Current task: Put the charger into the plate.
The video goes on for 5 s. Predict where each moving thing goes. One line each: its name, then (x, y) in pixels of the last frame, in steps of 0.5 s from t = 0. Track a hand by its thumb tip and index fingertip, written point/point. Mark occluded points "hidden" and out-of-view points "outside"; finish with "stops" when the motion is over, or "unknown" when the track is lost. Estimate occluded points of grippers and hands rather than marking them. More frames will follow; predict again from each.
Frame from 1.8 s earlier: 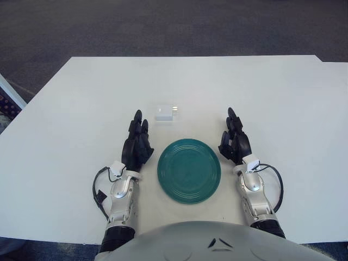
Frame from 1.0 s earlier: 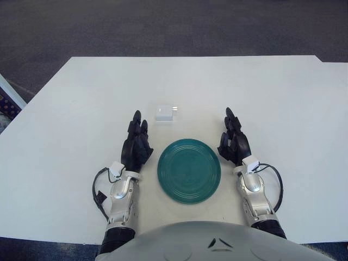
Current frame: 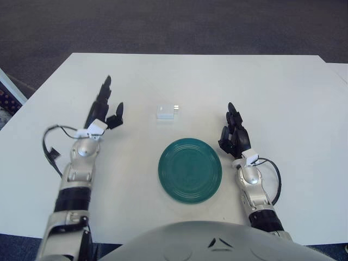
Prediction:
left robot hand: (121, 103)/(109, 77) (143, 107)/(142, 75) (160, 112)/(169, 77) (158, 120)/(169, 88) (155, 129)/(168, 99) (156, 127)/(167, 99) (161, 123)/(167, 97) (166, 119)/(168, 98) (168, 116)/(169, 100) stops
right robot hand: (226, 127)/(230, 103) (225, 125)/(229, 102) (224, 125)/(228, 102) (222, 129)/(226, 106) (220, 133)/(224, 109) (220, 133)/(224, 108) (219, 131)/(223, 107) (219, 131)/(223, 107) (219, 131)/(224, 107) (220, 130)/(226, 106) (222, 127)/(227, 104)

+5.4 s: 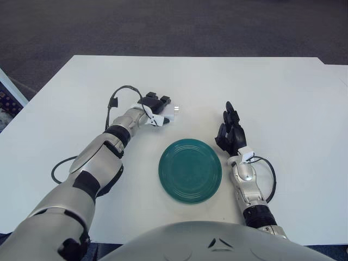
white charger: (166, 113) (167, 111) (167, 110) (166, 108) (168, 96) (173, 84) (183, 109) (182, 155) (178, 171) stops
left robot hand: (169, 121)/(170, 102) (170, 121)/(170, 101) (167, 119)/(170, 99) (164, 118)/(170, 97) (164, 106)/(173, 84) (168, 96)/(181, 73) (174, 120)/(196, 98) (167, 161)/(200, 149) (165, 175)/(195, 167) (162, 176)/(191, 170) (163, 176)/(192, 169)
right robot hand: (223, 124)/(228, 102) (224, 123)/(228, 101) (226, 124)/(230, 102) stops

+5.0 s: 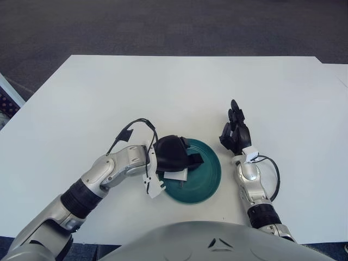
white charger: (176, 171) (181, 172) (190, 173) (194, 173) stops
left robot hand: (163, 176)/(192, 169) (169, 177)/(196, 166) (177, 182)/(205, 160) (181, 172)/(208, 138) (181, 151)/(204, 107) (162, 105)/(160, 67) (141, 113)/(132, 98) (144, 117)/(137, 107) (147, 115)/(141, 105) (147, 112)/(140, 102) (145, 115)/(146, 100)

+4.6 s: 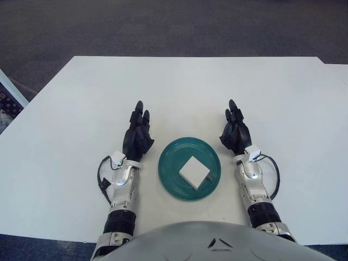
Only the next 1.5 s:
left robot hand: (147, 111)/(140, 102) (145, 116)/(147, 100) stops

